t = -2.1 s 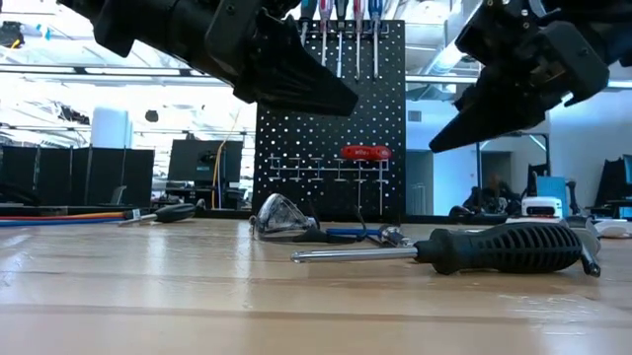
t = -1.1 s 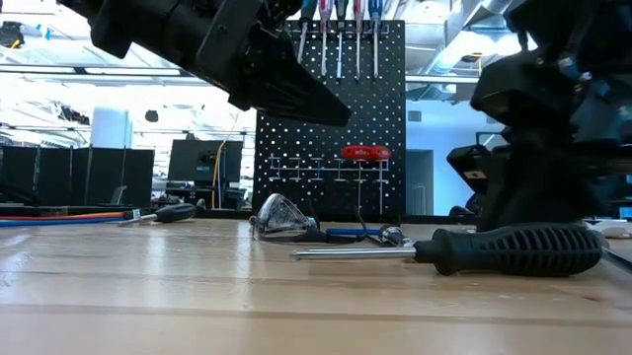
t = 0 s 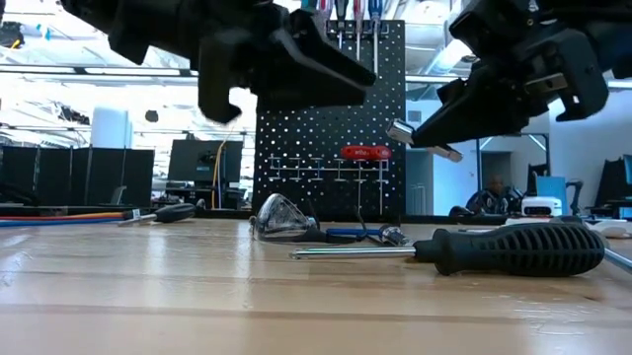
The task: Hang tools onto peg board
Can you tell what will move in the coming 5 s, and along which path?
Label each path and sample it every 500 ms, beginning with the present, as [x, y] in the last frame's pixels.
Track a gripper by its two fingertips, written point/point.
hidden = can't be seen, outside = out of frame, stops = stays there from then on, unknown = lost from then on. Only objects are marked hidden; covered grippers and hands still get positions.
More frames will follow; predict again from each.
chrome socket extension: [425, 141] [426, 133] [430, 129] [430, 130] [415, 115] [336, 38] [278, 1] [268, 32] hidden hidden hidden
robot's left gripper: [372, 82]/[364, 99] [407, 105]/[400, 136] [406, 119]/[404, 133] [409, 117]/[407, 126] [402, 116]/[401, 122] [316, 57]/[317, 61] outside [259, 25]/[263, 26] [253, 29]/[261, 33] outside [267, 4]/[274, 6]
robot's right gripper: [412, 139]/[410, 140] [413, 131]/[410, 131] [414, 130]/[411, 130] [415, 130]/[412, 131] [424, 147]/[415, 148] [445, 138]/[436, 143] [444, 135]/[434, 140] [444, 135]/[434, 140] [444, 135]/[435, 140] [474, 158]/[461, 160] [508, 242]/[501, 236]

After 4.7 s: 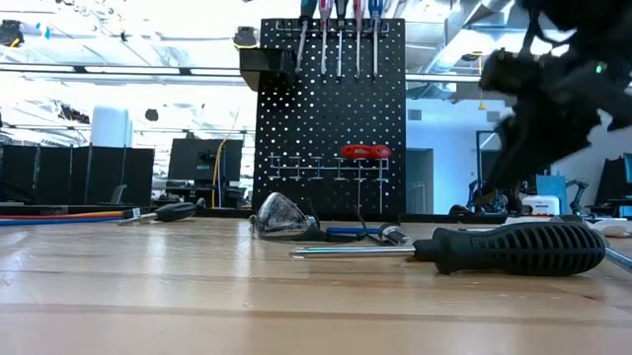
short chrome socket adapter: [474, 233] [474, 233] [464, 225] [454, 201] [445, 173] [436, 145] [422, 129] [371, 91] [290, 30] [270, 31] hidden
robot's left gripper: outside [286, 34]/[293, 39] [373, 131]/[378, 136] [401, 106]/[405, 105] [414, 129]/[419, 133] [416, 131]/[417, 131] [416, 130]/[417, 131] [327, 26]/[328, 27] [263, 0]/[265, 2] [263, 27]/[266, 29] [263, 38]/[267, 40]
robot's right gripper: [495, 190]/[487, 190] [510, 254]/[504, 247] [490, 245]/[486, 242] [453, 164]/[448, 165] [448, 148]/[443, 149] [448, 149]/[443, 150] [451, 153]/[442, 155] [474, 179]/[471, 178] stops

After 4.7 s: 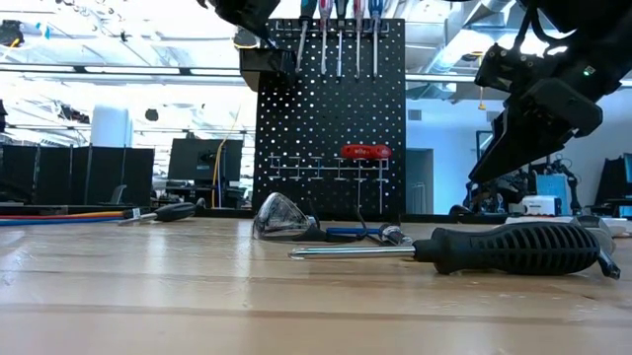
small metal socket: hidden hidden hidden hidden hidden hidden hidden [452, 52] [461, 16] [464, 15] [466, 11]
robot's left gripper: [261, 34]/[265, 35] [260, 34]/[268, 37] outside [278, 22]/[283, 21] [295, 75]/[300, 82] [298, 74]/[304, 80] [316, 73]/[321, 82] [429, 35]/[431, 64] outside/[469, 31] [458, 7]/[464, 28] [462, 6]/[467, 19]
robot's right gripper: [474, 180]/[471, 179] [475, 180]/[471, 179] [542, 159]/[510, 163] [595, 216]/[570, 206] [569, 241]/[547, 231] [556, 244]/[545, 240] [480, 188]/[476, 188] [453, 40]/[447, 48] [457, 10]/[450, 19] [457, 6]/[450, 15] [458, 8]/[445, 26]

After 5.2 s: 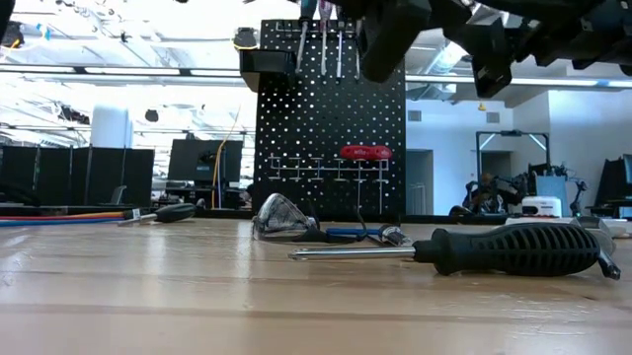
chrome deep socket: [394, 236] [394, 236] [394, 236] [394, 236] [394, 236] [394, 236] [394, 236] [394, 236] [390, 236] [379, 234] [377, 234]
small metal socket: [466, 9] [378, 33] hidden hidden hidden hidden hidden hidden hidden hidden hidden
chrome socket extension: [431, 243] [431, 243] [431, 243] [431, 243] [431, 243] [431, 243] [431, 243] [431, 243] [424, 243] [402, 138] [398, 116]
clear safety glasses: [301, 221] [301, 221] [301, 221] [301, 221] [301, 221] [301, 221] [301, 221] [301, 221] [299, 221] [285, 220] [281, 220]
robot's left gripper: [455, 0]/[461, 12] [367, 35]/[370, 41] [266, 7]/[272, 7] [269, 48]/[275, 47] [266, 52]/[277, 49] outside [246, 3]/outside [268, 79]/[280, 85] [316, 94]/[330, 103] [344, 121]/[355, 123] [382, 117]/[392, 115]
robot's right gripper: outside/[441, 31] [472, 13]/[450, 47] [474, 15]/[452, 49] [473, 19]/[452, 52] [473, 19]/[452, 52] [477, 48]/[456, 75] [491, 141]/[450, 156] [511, 250]/[464, 248] [463, 260]/[455, 258] [423, 139]/[419, 141] [425, 134]/[420, 136]

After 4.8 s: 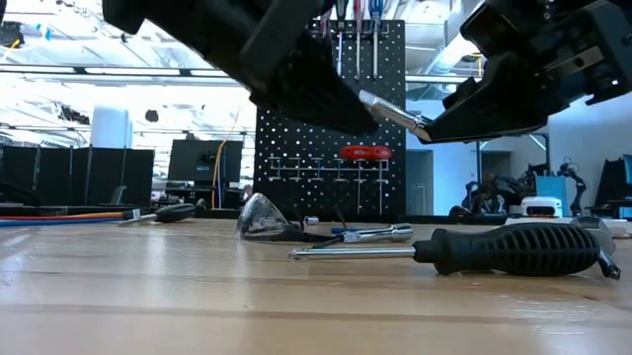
chrome socket extension: [398, 115] [399, 117] [401, 118] [317, 51] [273, 15] [261, 32] hidden hidden hidden hidden hidden
robot's left gripper: [362, 129]/[373, 127] [382, 117]/[392, 116] [385, 116]/[387, 116] [307, 58]/[309, 59] outside [255, 29]/[259, 29] [255, 25]/[264, 24] [269, 71]/[269, 71] [263, 190]/[274, 194] [255, 216]/[267, 223] [261, 224]/[264, 226]
robot's right gripper: [425, 134]/[420, 137] [424, 134]/[420, 137] [427, 138]/[422, 141] [464, 186]/[451, 190] [457, 179]/[445, 184] stops

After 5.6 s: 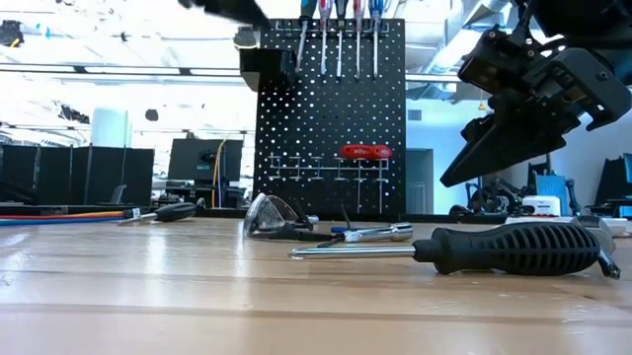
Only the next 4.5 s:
robot's left gripper: [266, 28]/[269, 28] [267, 27]/[273, 29] [268, 29]/[276, 30] [226, 85]/[233, 89] [226, 167]/[234, 168] [288, 194]/[297, 200] [294, 209]/[309, 218] [307, 217]/[319, 225] [313, 229]/[319, 235] [314, 232]/[315, 234]

